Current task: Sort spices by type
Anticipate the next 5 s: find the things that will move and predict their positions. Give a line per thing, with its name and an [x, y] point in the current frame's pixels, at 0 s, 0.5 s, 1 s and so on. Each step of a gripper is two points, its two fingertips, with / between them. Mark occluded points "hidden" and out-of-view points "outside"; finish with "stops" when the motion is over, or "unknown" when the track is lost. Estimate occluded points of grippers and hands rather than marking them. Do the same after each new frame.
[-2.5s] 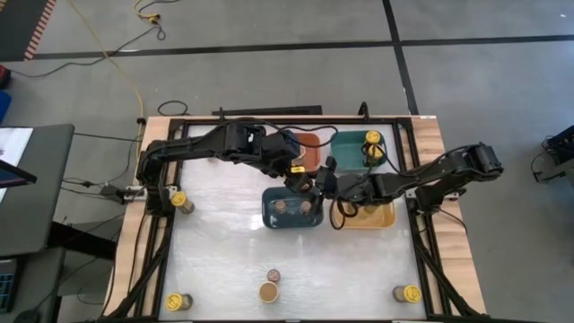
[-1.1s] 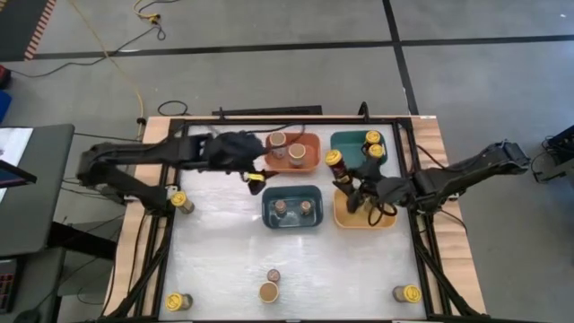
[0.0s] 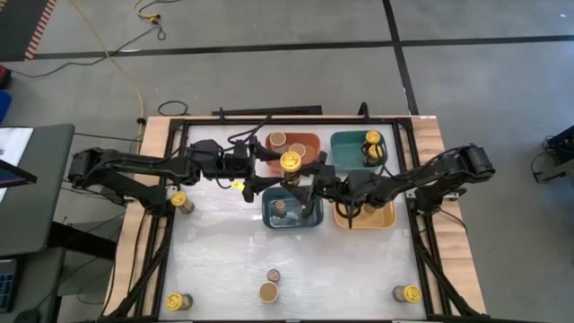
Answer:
dark spice bottle with yellow cap: [291, 169] [289, 168] [290, 165] [289, 165] [289, 165] [290, 166] [290, 167] [290, 167] [287, 178] [284, 192] [283, 200]

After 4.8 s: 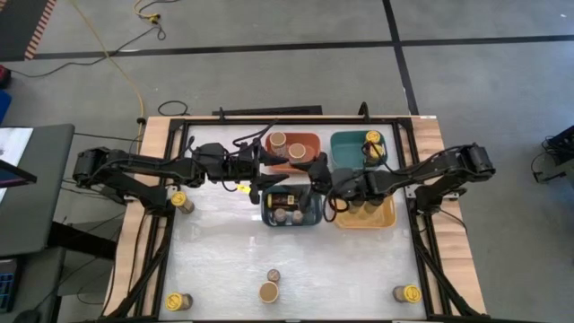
small brown spice jar: [298, 216] [298, 216] [298, 216] [298, 216] [298, 216] [298, 216] [298, 216] [298, 216] [307, 210] stops
robot's left gripper: [289, 161]/[289, 175] [289, 162]/[289, 176] [289, 163]/[289, 176] [282, 157]/[282, 172] [243, 160]/[244, 173] [237, 173]/[239, 184] [237, 173]/[239, 184] [237, 173]/[239, 184] [237, 173]/[239, 184] [237, 173]/[239, 183] [237, 165]/[238, 176]
robot's right gripper: [281, 185]/[291, 165] [284, 188]/[293, 168] [284, 188]/[293, 168] [284, 188]/[293, 168] [283, 186]/[293, 166] [284, 182]/[292, 162] [288, 200]/[290, 181] [287, 209]/[288, 191] [290, 212]/[290, 198] [288, 195]/[290, 183] [332, 169]/[340, 158]

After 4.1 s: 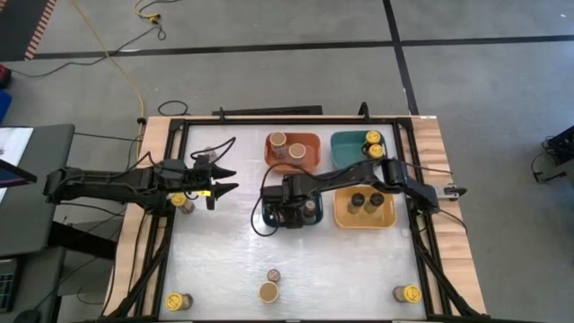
dark spice bottle with yellow cap: hidden hidden hidden [339, 162] [339, 165] [340, 163] [341, 161] [332, 164] [323, 166] stops
robot's left gripper: [237, 173]/[239, 184] [237, 173]/[239, 183] [237, 163]/[238, 174] [270, 158]/[273, 172] [312, 158]/[316, 170] [322, 155]/[327, 173] [324, 153]/[330, 168] [330, 159]/[331, 178] [330, 163]/[331, 181] [331, 167]/[331, 179] [330, 168]/[331, 181]
robot's right gripper: [290, 211]/[290, 199] [290, 187]/[293, 174] [334, 170]/[343, 160] [330, 176]/[333, 166] [329, 177]/[333, 166] [332, 174]/[336, 163] [332, 173]/[335, 162] [326, 177]/[327, 165] [314, 180]/[314, 167] stops

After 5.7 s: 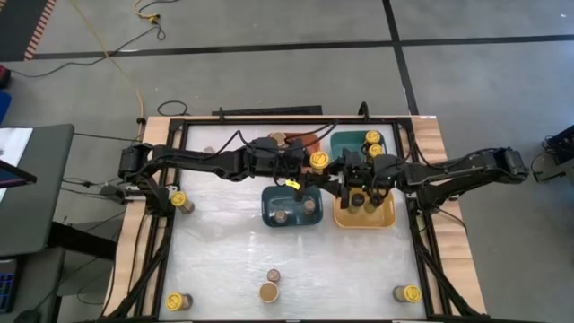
dark spice bottle with yellow cap: [318, 166] [317, 162] [317, 161] [317, 157] [317, 157] [309, 156] [299, 156] [290, 164] [288, 170] stops
robot's left gripper: [329, 163]/[330, 175] [327, 156]/[329, 167] [327, 156]/[328, 167] [327, 156]/[328, 167] [327, 156]/[328, 168] [327, 157]/[329, 168] [315, 148]/[317, 160] [293, 160]/[294, 173] stops
robot's right gripper: [313, 180]/[314, 168] [313, 180]/[314, 168] [310, 179]/[311, 167] [306, 175]/[307, 163] [306, 173]/[307, 161] [305, 179]/[307, 163] [320, 181]/[322, 164] [324, 180]/[326, 158] [300, 178]/[301, 153] [290, 180]/[290, 156] [286, 179]/[286, 159]

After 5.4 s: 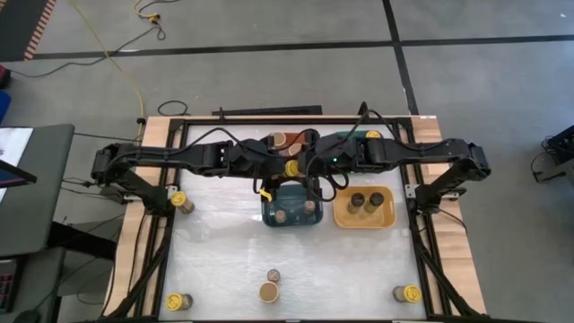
dark spice bottle with yellow cap: [287, 171] [288, 172] [306, 170] [339, 157] [352, 149] [351, 147] stops
robot's left gripper: [293, 163]/[293, 177] [292, 164]/[293, 179] [283, 161]/[286, 180] [257, 166]/[261, 183] [252, 167]/[255, 184] stops
robot's right gripper: [288, 179]/[288, 162] [288, 179]/[288, 162] [301, 173]/[304, 158] [337, 163]/[344, 150] [349, 145]/[359, 137] stops

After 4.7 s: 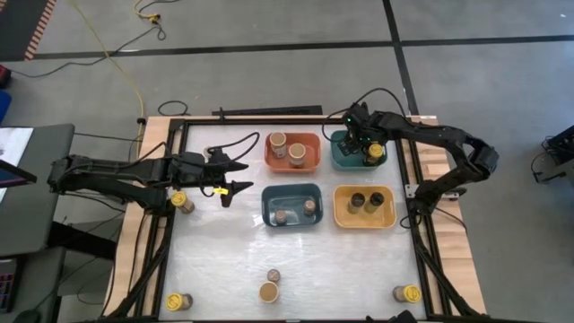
robot's left gripper: [249, 167]/[254, 182] [249, 167]/[254, 182] [250, 169]/[254, 184] [250, 169]/[254, 184] [250, 169]/[254, 184] [250, 169]/[254, 184] [250, 169]/[254, 184] [228, 162]/[234, 177] [187, 180]/[194, 195] [188, 186]/[193, 202] [176, 193]/[179, 209]
robot's right gripper: [348, 142]/[359, 135] [348, 142]/[359, 135] [347, 141]/[358, 134] [346, 142]/[359, 133] [346, 140]/[362, 130] [356, 129]/[374, 122] [355, 138]/[372, 134] [348, 155]/[365, 151] [344, 161]/[361, 156] stops

